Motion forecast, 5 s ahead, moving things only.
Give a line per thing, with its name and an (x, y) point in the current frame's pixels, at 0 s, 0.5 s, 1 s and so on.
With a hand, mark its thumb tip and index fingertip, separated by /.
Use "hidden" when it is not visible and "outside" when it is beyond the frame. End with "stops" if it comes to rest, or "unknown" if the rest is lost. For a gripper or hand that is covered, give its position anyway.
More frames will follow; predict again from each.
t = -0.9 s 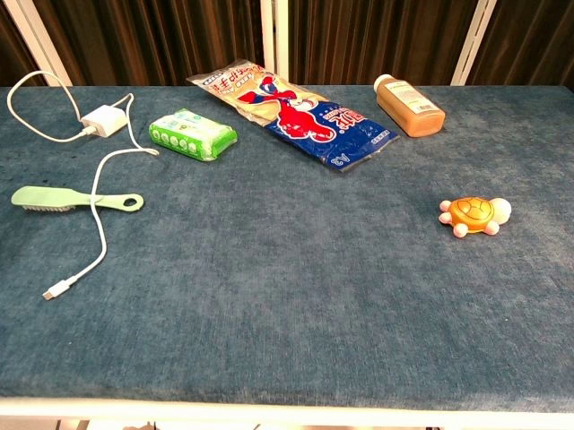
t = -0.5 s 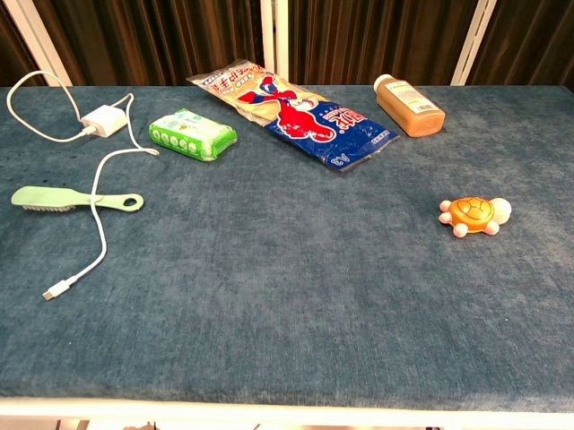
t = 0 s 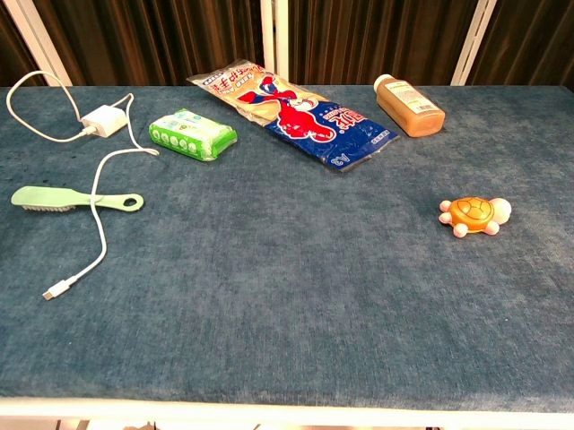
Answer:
five-fingered robot hand: outside (526, 228)/(479, 145) (493, 226)/(457, 182) (485, 227)/(465, 203) (484, 224)/(462, 194) (494, 231)/(452, 153) (489, 231)/(467, 198) (484, 221)/(471, 201) (493, 222)/(469, 192) (495, 228)/(466, 197) (487, 227)/(471, 205)

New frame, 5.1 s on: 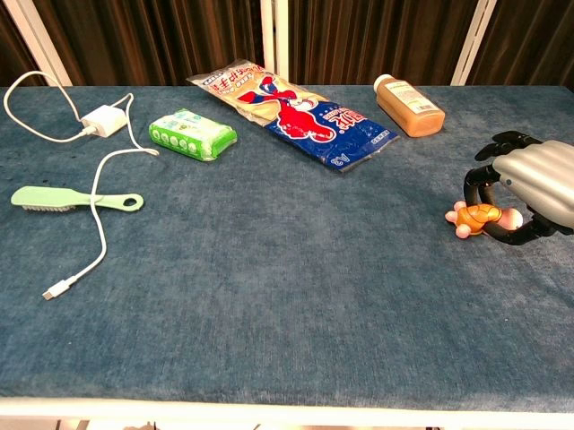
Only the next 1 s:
five-fingered robot hand: (485, 227)/(472, 207) (488, 224)/(469, 192) (532, 219)/(506, 134)

